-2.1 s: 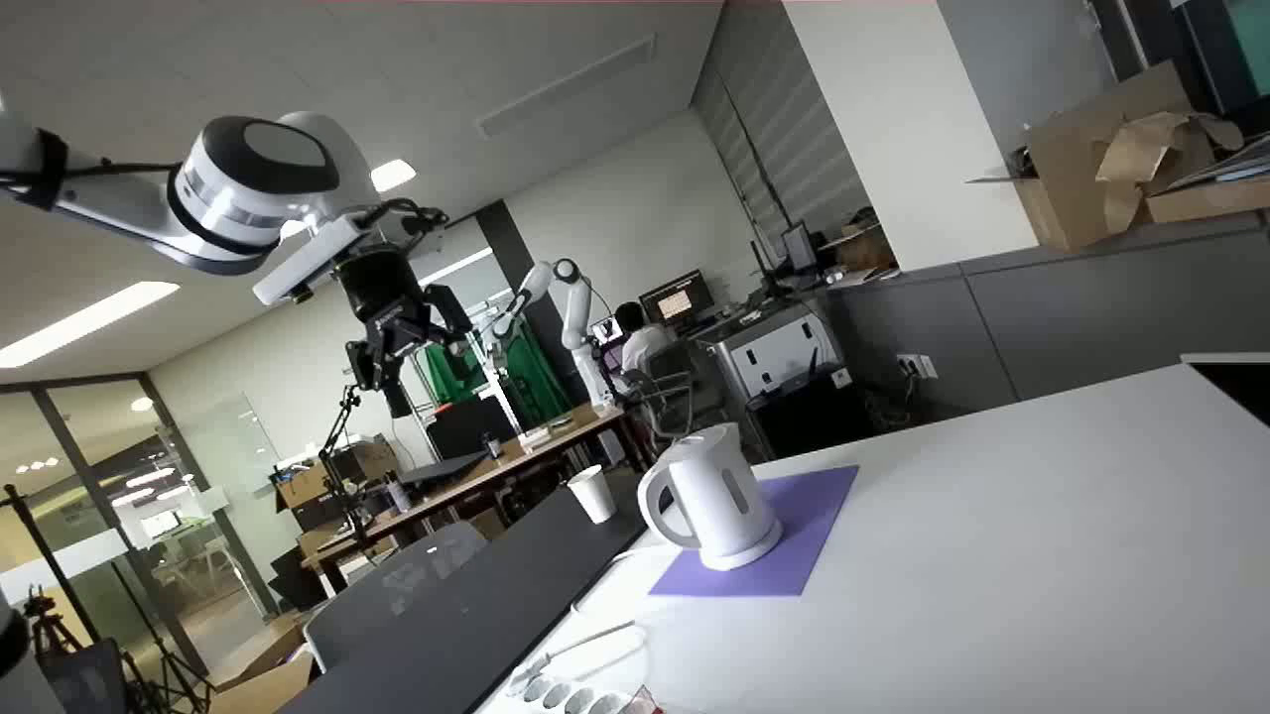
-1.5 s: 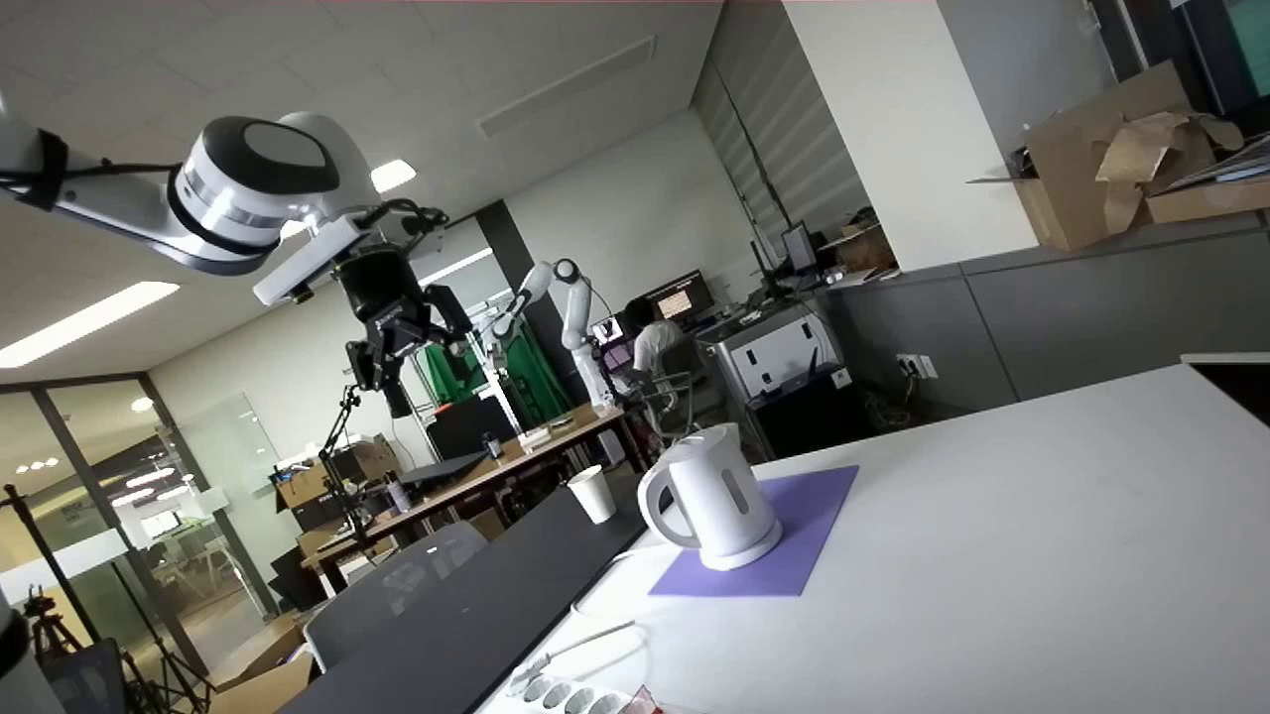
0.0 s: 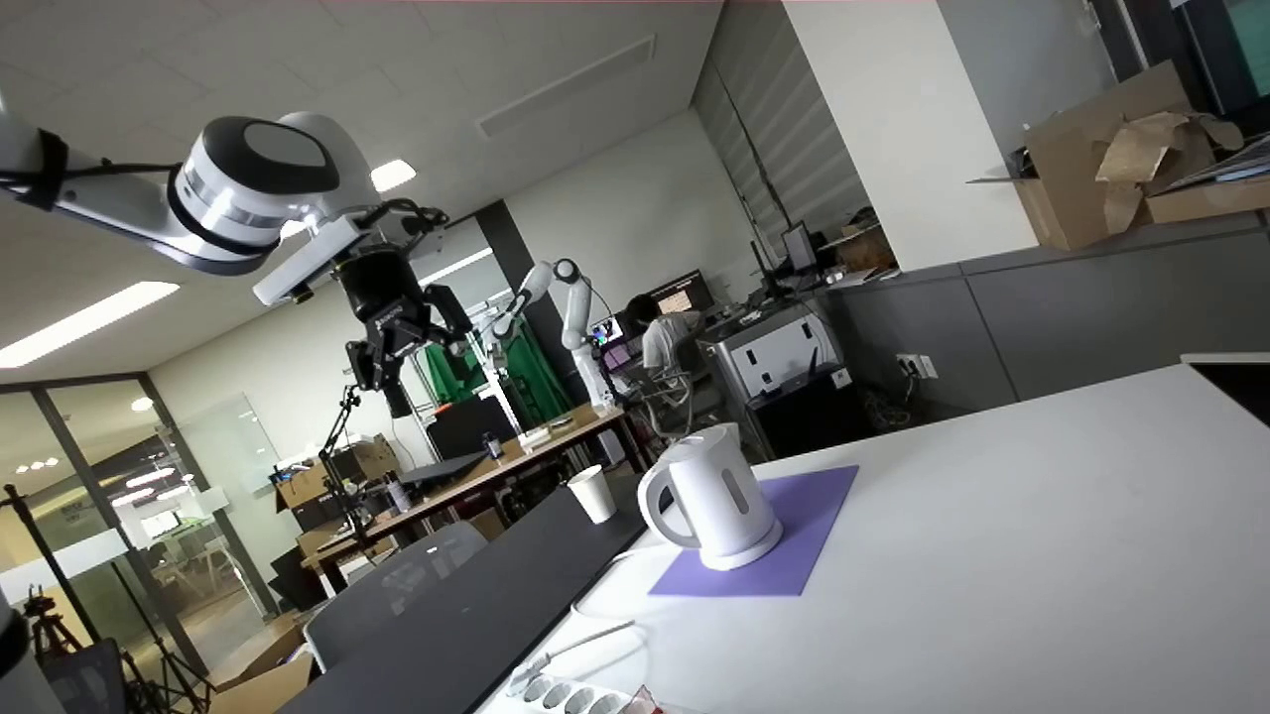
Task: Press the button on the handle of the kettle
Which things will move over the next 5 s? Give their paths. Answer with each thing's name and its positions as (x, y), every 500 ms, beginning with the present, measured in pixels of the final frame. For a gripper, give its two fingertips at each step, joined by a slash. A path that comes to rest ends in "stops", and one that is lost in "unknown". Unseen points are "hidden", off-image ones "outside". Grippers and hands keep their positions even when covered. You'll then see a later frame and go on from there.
gripper: (465, 378)/(409, 412) (473, 376)/(418, 409) (532, 369)/(476, 398) (570, 388)/(535, 404) (580, 413)/(573, 415) (593, 432)/(592, 432) (593, 431)/(592, 431) (593, 433)/(593, 433) (595, 455)/(595, 455) (617, 474)/(617, 474) (625, 484)/(625, 484)

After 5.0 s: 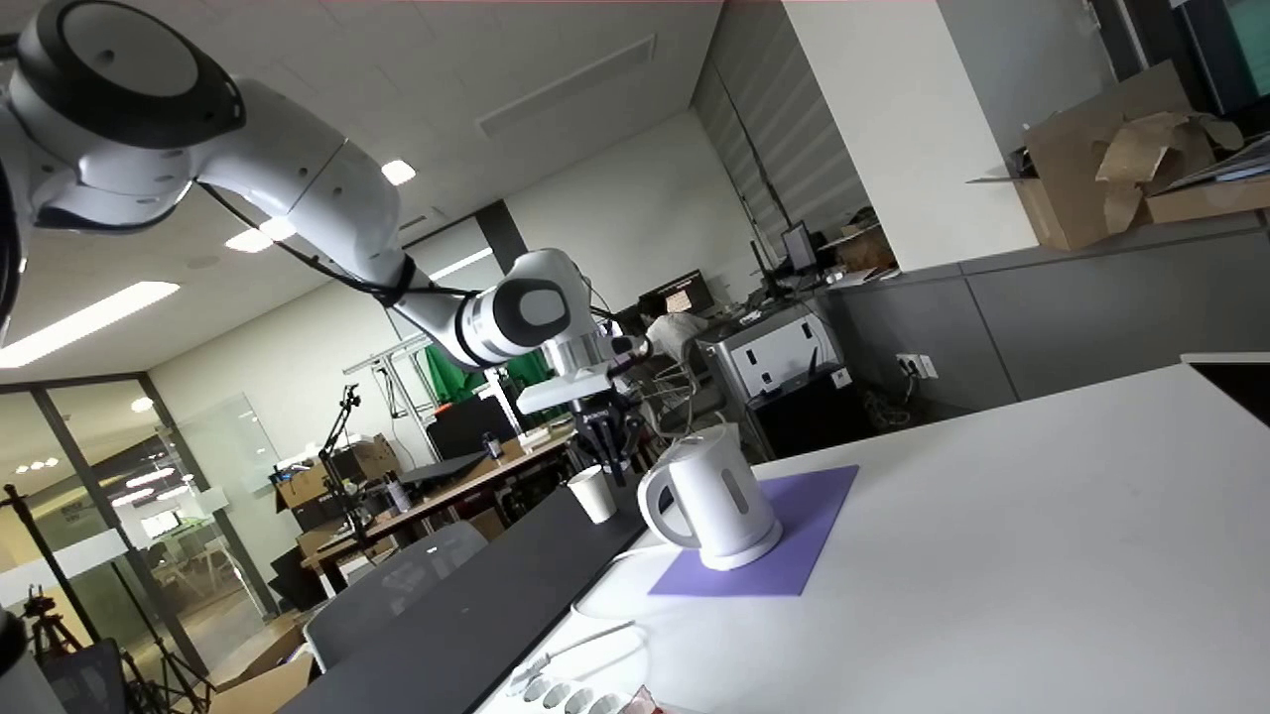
gripper: (625, 484)/(625, 484) (631, 482)/(630, 482) (639, 484)/(638, 484) (637, 485)/(637, 485) (633, 490)/(633, 490) (634, 463)/(633, 463) (624, 436)/(624, 436) (621, 439)/(616, 441) (627, 425)/(597, 439) (628, 413)/(581, 436) (626, 418)/(579, 440)

